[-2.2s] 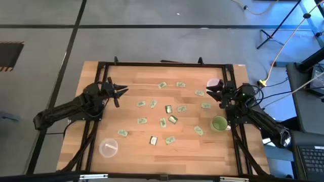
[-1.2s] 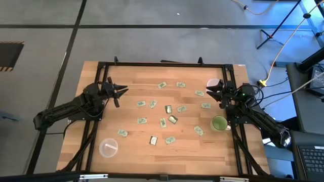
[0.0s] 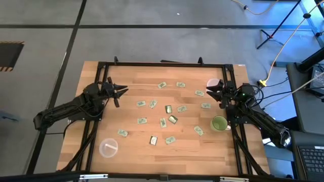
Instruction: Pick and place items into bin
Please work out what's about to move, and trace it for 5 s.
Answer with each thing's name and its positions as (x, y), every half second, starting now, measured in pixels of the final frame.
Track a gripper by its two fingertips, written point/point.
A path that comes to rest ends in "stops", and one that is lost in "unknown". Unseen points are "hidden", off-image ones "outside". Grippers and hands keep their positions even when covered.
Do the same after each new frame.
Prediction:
robot's right gripper: (207, 92)/(206, 88) (207, 92)/(206, 88) (207, 92)/(206, 88) (207, 92)/(206, 88) (207, 92)/(206, 88) (211, 89)/(210, 84) (211, 89)/(213, 85) (209, 101)/(214, 99) (207, 104)/(212, 102) (208, 107)/(211, 106) (209, 107)/(211, 107)

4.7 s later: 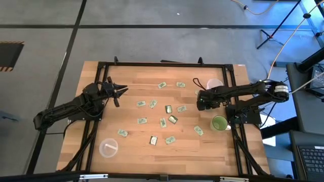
small green packet: (206, 106) (206, 106) (205, 105) (205, 97) (210, 90) stops
robot's right gripper: (208, 107)/(211, 107) (210, 107)/(211, 107) (209, 106)/(209, 106) (204, 95)/(205, 95) (218, 87)/(218, 87) (216, 87)/(216, 87) (216, 87)/(216, 87) (214, 85)/(217, 85) (195, 79)/(198, 76) (193, 90)/(195, 87) (195, 93)/(197, 90)

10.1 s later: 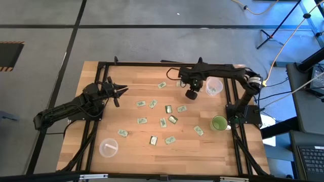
small green packet: (199, 89) (210, 84) (214, 86) (213, 88) stops
robot's right gripper: (196, 90)/(196, 90) (207, 80)/(208, 80) (214, 86)/(214, 86) (212, 87)/(212, 86) (211, 87)/(214, 85) (200, 79)/(203, 77) (186, 80)/(188, 77) (184, 84)/(186, 81) (182, 84)/(185, 82) (184, 87)/(186, 85) (185, 86)/(185, 86)

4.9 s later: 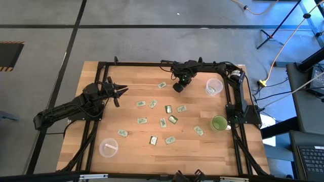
small green packet: hidden (186, 84) (206, 81) (213, 86) (212, 90) (212, 89) (211, 89) hidden hidden hidden hidden
robot's left gripper: (128, 87)/(128, 89) (128, 87)/(128, 89) (128, 87)/(128, 89) (128, 87)/(128, 89) (128, 87)/(128, 89) (128, 87)/(128, 89) (128, 87)/(128, 89) (127, 96)/(126, 99) (136, 108)/(134, 113) (130, 125)/(129, 128) (127, 129)/(126, 132)
robot's right gripper: (185, 86)/(185, 86) (188, 83)/(189, 83) (208, 79)/(209, 79) (216, 85)/(217, 84) (216, 89)/(217, 88) (215, 89)/(218, 88) (194, 79)/(197, 77) (182, 89)/(183, 86) stops

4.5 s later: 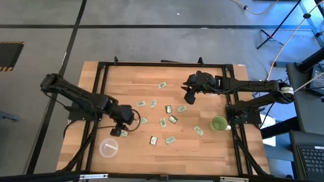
small green packet: (123, 133) hidden hidden hidden hidden (144, 116) (142, 116) (141, 117) (142, 119) stops
robot's left gripper: (129, 126)/(128, 129) (127, 129)/(126, 132) (126, 130)/(124, 134) (125, 132)/(125, 133) (128, 130)/(128, 130) (145, 115)/(145, 115) (142, 114)/(142, 114) (143, 119)/(143, 119) stops
robot's right gripper: (181, 88)/(183, 84) (181, 88)/(183, 84) (182, 88)/(183, 84) (182, 88)/(183, 84) (181, 88)/(183, 84) (181, 87)/(182, 83) (171, 97)/(171, 93) (158, 108)/(157, 104) (148, 116)/(147, 111) (146, 121)/(144, 116) (146, 121)/(145, 118)

